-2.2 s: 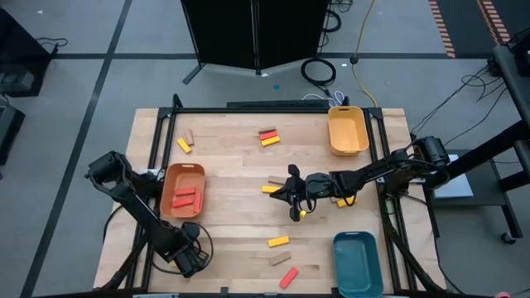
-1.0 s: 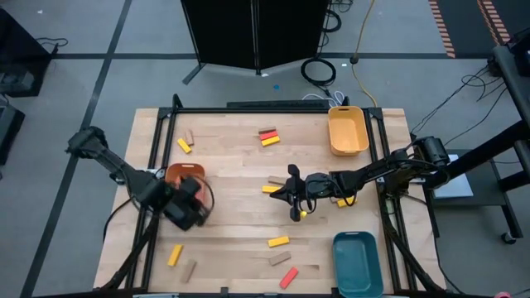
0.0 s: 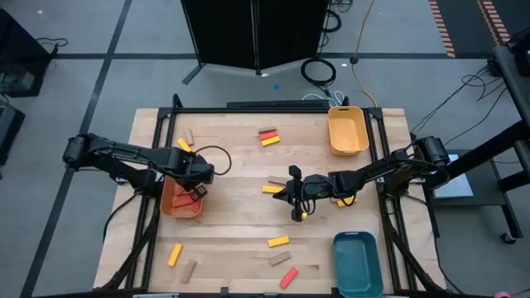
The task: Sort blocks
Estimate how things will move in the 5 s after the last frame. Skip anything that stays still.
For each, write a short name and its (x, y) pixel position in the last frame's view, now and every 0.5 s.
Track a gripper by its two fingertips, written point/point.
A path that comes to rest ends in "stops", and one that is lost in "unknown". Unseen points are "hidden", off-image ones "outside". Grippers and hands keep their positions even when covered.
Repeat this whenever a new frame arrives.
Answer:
robot's left gripper: (190, 180)/(192, 183) (191, 177)/(191, 181) (191, 176)/(191, 183) (193, 177)/(193, 186) (230, 202)/(230, 211) (271, 251)/(271, 261) (296, 277)/(299, 287) (288, 270)/(291, 279) (289, 273)/(292, 282) (283, 266)/(286, 274) (279, 260)/(281, 266)
robot's right gripper: (273, 196)/(273, 196) (273, 196)/(273, 196) (274, 196)/(274, 196) (274, 196)/(274, 196) (278, 197)/(278, 197) (285, 219)/(285, 219) (297, 236)/(297, 236) stops

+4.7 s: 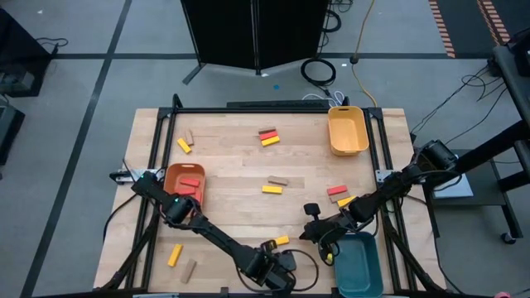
red block: hidden hidden (281, 247) (243, 202) (211, 175) (195, 177) (192, 184) (189, 186) (187, 188) stops
robot's left gripper: (280, 262)/(283, 271) (280, 262)/(281, 267) (276, 243)/(278, 248) (246, 203)/(247, 208) (195, 163)/(198, 167) (193, 184)/(196, 187) (184, 192)/(187, 196) (181, 193)/(187, 201) (226, 164)/(231, 174) (242, 144)/(243, 155) (239, 142)/(240, 154)
robot's right gripper: (300, 238)/(300, 238) (300, 238)/(300, 238) (300, 238)/(300, 238) (297, 233)/(297, 233) (289, 214)/(289, 214) (280, 187)/(280, 187) (278, 167)/(278, 167) (287, 154)/(287, 154) (317, 154)/(317, 154) (335, 182)/(335, 182) (333, 194)/(333, 193)

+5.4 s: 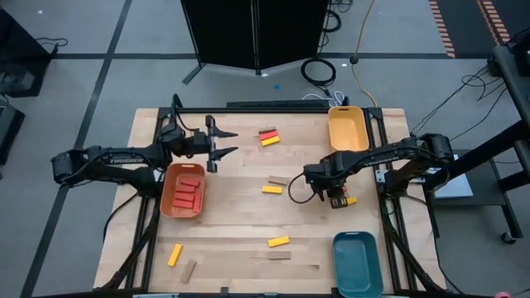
red block: (336, 190) (336, 190) (336, 190) (338, 190) (338, 190) (338, 191) (332, 189) (302, 176) (271, 164) (253, 155) (253, 152)
robot's left gripper: (238, 136)/(238, 148) (238, 136)/(238, 147) (239, 136)/(239, 148) (239, 136)/(239, 148) (239, 139)/(239, 151) (239, 139)/(239, 151) (239, 139)/(239, 151) (239, 140)/(239, 152) (240, 151)/(237, 163) (256, 150)/(253, 162) (261, 151)/(258, 162)
robot's right gripper: (332, 193)/(330, 186) (334, 193)/(333, 186) (335, 191)/(334, 184) (334, 193)/(334, 185) (337, 192)/(336, 185) (334, 194)/(333, 187) (333, 194)/(332, 189) (303, 189)/(302, 184) (255, 167)/(255, 161) (252, 156)/(252, 150) (251, 154)/(252, 148)

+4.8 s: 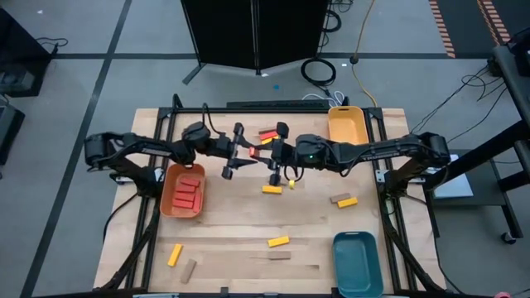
red block: (253, 152) (253, 152) (253, 150) (222, 162) (190, 174) (193, 180) (195, 189) stops
yellow block: (270, 141) (270, 141) (270, 141) (270, 141) (270, 141) (270, 141) (270, 141) (270, 141) (270, 141) (270, 141) (271, 164)
robot's left gripper: (261, 151)/(258, 162) (260, 153)/(259, 160) (258, 152)/(257, 157) (217, 154)/(219, 157) (185, 182)/(188, 184) (186, 183)/(191, 187) (210, 166)/(213, 172) (247, 132)/(250, 140) (262, 129)/(265, 136) (262, 131)/(265, 138) (258, 132)/(260, 139)
robot's right gripper: (252, 154)/(253, 148) (251, 154)/(252, 149) (259, 152)/(262, 139) (274, 164)/(277, 150) (274, 161)/(276, 147) (275, 155)/(277, 141) (277, 156)/(280, 142) (283, 159)/(287, 146) (287, 164)/(291, 152) stops

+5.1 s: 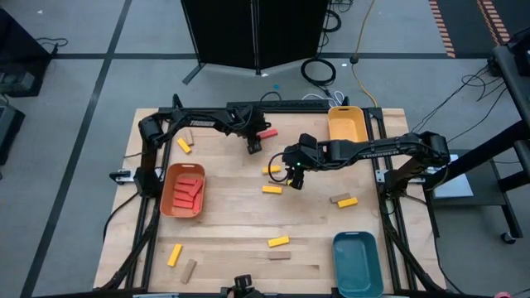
red block: (268, 134) (269, 134) (269, 133) (271, 133) (273, 133) (259, 131) (222, 151) (197, 176) (194, 180) (195, 184) (194, 186)
robot's left gripper: (258, 132)/(260, 139) (264, 125)/(267, 135) (262, 128)/(266, 140) (264, 129)/(266, 135) (269, 131)/(270, 135) (255, 128)/(256, 132) (217, 151)/(219, 154) (194, 180)/(196, 182) (183, 187)/(186, 190) (181, 189)/(187, 195) (197, 184)/(201, 192)

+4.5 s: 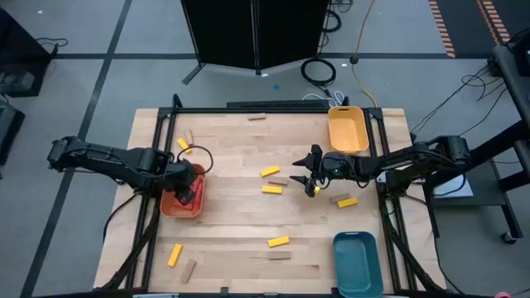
yellow block: (272, 190) (272, 190) (272, 190) (272, 190) (272, 190) (273, 189) (275, 180) (279, 173) (284, 169) stops
robot's left gripper: (181, 189)/(187, 195) (197, 184)/(201, 192) (253, 182)/(253, 193) (268, 181)/(269, 191) (268, 186)/(267, 196) (267, 189)/(267, 193) (271, 178)/(271, 183) (276, 171)/(276, 177) (281, 168)/(280, 173) stops
robot's right gripper: (290, 176)/(292, 164) (290, 176)/(292, 164) (289, 178)/(291, 166) (294, 176)/(296, 163) (294, 176)/(297, 164) (294, 176)/(297, 164) (292, 179)/(293, 166) (292, 184)/(291, 166) (290, 177)/(291, 159) (281, 177)/(282, 159) (281, 172)/(282, 164)

